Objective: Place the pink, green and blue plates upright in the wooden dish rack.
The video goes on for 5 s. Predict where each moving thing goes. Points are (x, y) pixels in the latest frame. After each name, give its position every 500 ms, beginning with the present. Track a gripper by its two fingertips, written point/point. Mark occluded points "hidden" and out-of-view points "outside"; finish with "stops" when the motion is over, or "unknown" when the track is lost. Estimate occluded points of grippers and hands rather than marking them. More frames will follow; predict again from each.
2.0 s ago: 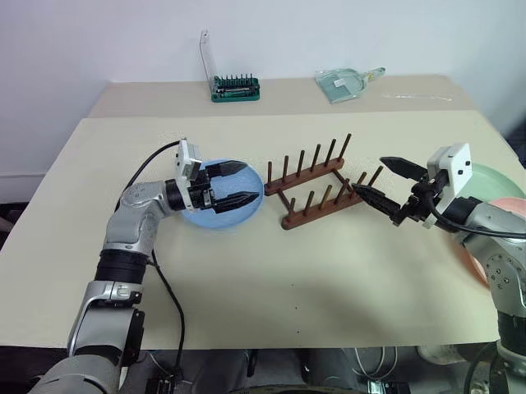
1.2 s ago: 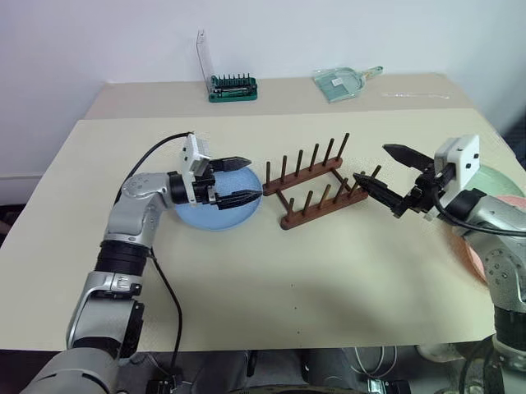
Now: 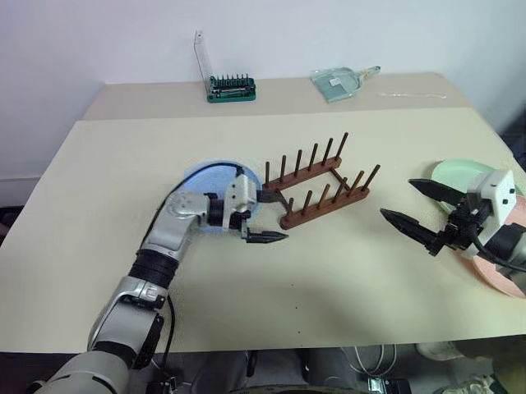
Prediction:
wooden dish rack: (319, 185) (314, 185) (314, 185) (314, 185) (320, 188) (335, 195) (354, 205) stops
left gripper: (284, 197)/(288, 236) (294, 210)/(307, 241) (285, 210)/(295, 240) (280, 211)/(289, 234) (286, 218)/(293, 230) (293, 225)/(299, 236) (304, 233)/(308, 243) (305, 227)/(312, 244) (296, 215)/(305, 235) (281, 204)/(287, 217) (302, 243)/(305, 248)
right gripper: (408, 181)/(380, 209) (421, 183)/(387, 211) (418, 177)/(384, 205) (411, 175)/(378, 203) (418, 183)/(384, 212) (434, 200)/(402, 229) (448, 215)/(416, 245) (447, 212)/(413, 240) (433, 212)/(406, 237) (417, 218)/(400, 235) (394, 244)/(391, 248)

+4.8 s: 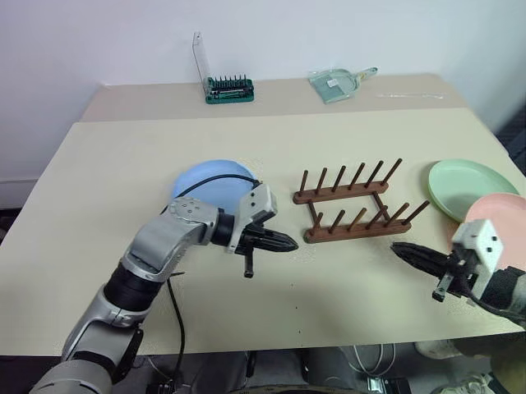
wooden dish rack: (353, 204) (353, 204) (352, 193) (350, 179) (344, 159) stops
pink plate: (513, 243) (513, 243) (513, 243) (513, 243) (513, 243) (513, 243) (513, 243) (513, 243) (513, 243) (517, 241) (521, 168)
left gripper: (296, 242)/(298, 247) (311, 245)/(314, 250) (317, 230)/(319, 235) (319, 212)/(321, 216) (315, 186)/(316, 190) (310, 180)/(313, 194) (306, 173)/(309, 198) (306, 172)/(307, 206) (303, 170)/(300, 208) (298, 166)/(295, 206) (298, 164)/(296, 204)
right gripper: (394, 243)/(390, 247) (394, 245)/(392, 249) (386, 226)/(383, 229) (377, 206)/(374, 209) (369, 188)/(367, 191) (409, 191)/(392, 201) (449, 194)/(417, 211) (485, 225)/(443, 242) (488, 256)/(451, 263) (477, 253)/(466, 261) (495, 179)/(497, 187)

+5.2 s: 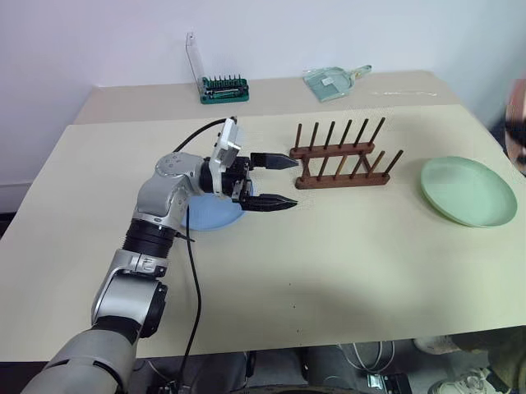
pink plate: (523, 119) (465, 61) (415, 94) (405, 110) (396, 121) (390, 128) stops
green plate: (469, 191) (469, 191) (469, 191) (467, 190) (464, 188) (463, 187) (463, 187) (463, 187) (475, 173) (519, 90) (460, 21)
left gripper: (299, 163)/(298, 203) (296, 158)/(297, 197) (290, 161)/(293, 202) (287, 163)/(291, 203) (286, 164)/(291, 204) (286, 165)/(291, 204) (291, 161)/(296, 201) (297, 151)/(299, 193) (290, 152)/(294, 194) stops
right gripper: (510, 131)/(511, 138) (488, 54)/(484, 53) (445, 86)/(440, 86) (433, 95)/(427, 95) (424, 97)/(418, 97) (445, 85)/(432, 84) (502, 94)/(476, 96) (461, 196)/(432, 212) (463, 193)/(452, 200) (503, 140)/(501, 145) outside

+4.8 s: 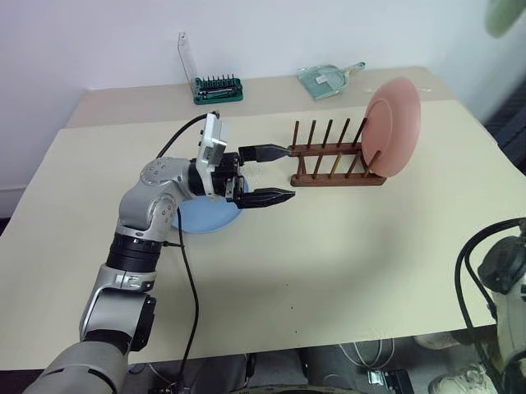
pink plate: (390, 128) (390, 128) (390, 128) (390, 128) (392, 128) (396, 128) (400, 128) (404, 129) (408, 130) (407, 129) (403, 127)
green plate: (506, 7) (391, 43) (373, 74) (365, 95) (362, 109) (358, 118) (355, 122) (352, 126) (352, 127) (351, 127) (346, 125)
left gripper: (292, 152)/(296, 193) (289, 152)/(295, 193) (289, 152)/(294, 193) (288, 152)/(294, 194) (288, 153)/(294, 195) (282, 147)/(290, 186) (273, 136)/(284, 170) (263, 125)/(279, 153) (212, 136)/(226, 147) (173, 174)/(189, 170) (159, 191)/(181, 187)
right gripper: outside (424, 16)/(417, 15) (399, 56)/(393, 55) (388, 80)/(382, 80) (381, 95)/(376, 95) (378, 96)/(369, 103) (378, 88)/(363, 105) (377, 80)/(358, 108) (351, 109)/(337, 144) (339, 122)/(327, 155) (336, 126)/(324, 159)

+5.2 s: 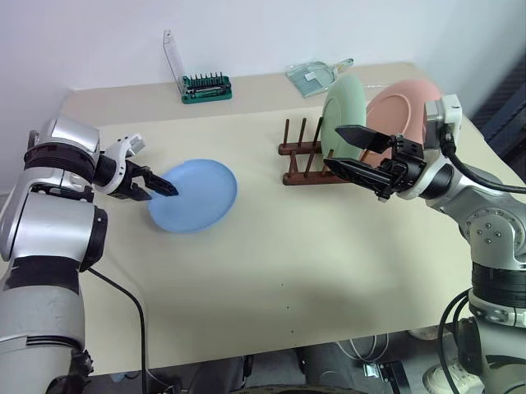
blue plate: (192, 195) (189, 197) (190, 196) (194, 196) (202, 177) (211, 113) (230, 57) (255, 45) (279, 54) (290, 53) (319, 16)
left gripper: (153, 199)/(178, 194) (147, 166)/(175, 163) (116, 194)/(147, 190) (146, 202)/(166, 197) (164, 185)/(170, 182) (175, 139)/(179, 133) (197, 99)/(198, 92) (219, 90)/(216, 83) (236, 97)/(235, 89) (247, 96)/(252, 85) (200, 42)/(234, 39)
right gripper: (334, 128)/(323, 160) (336, 133)/(325, 163) (338, 131)/(325, 162) (338, 128)/(325, 159) (339, 128)/(324, 159) (321, 97)/(304, 142) (288, 62)/(276, 121) (280, 94)/(280, 137) (277, 105)/(281, 123) (276, 112)/(281, 121) (296, 78)/(301, 89)

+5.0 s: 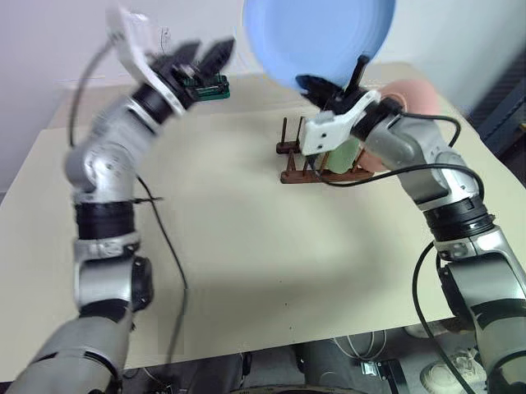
blue plate: (319, 16) hidden (312, 61) (317, 69) (316, 81) (315, 90) (315, 83) (309, 92) (307, 106) (300, 122) (299, 123)
left gripper: (200, 42)/(234, 39) (201, 77)/(230, 89) (214, 108)/(232, 134) (219, 122)/(233, 154) (220, 123)/(234, 154) (220, 124)/(235, 154) (220, 122)/(236, 152) (222, 123)/(238, 152) (222, 121)/(238, 150) stops
right gripper: (296, 78)/(301, 89) outside (328, 31)/(321, 30) (330, 42)/(324, 42) (326, 57)/(320, 57) (322, 70)/(316, 70) (322, 59)/(316, 58) (316, 67)/(311, 66) (316, 78)/(308, 77) (320, 74)/(301, 70) (339, 38)/(307, 32)

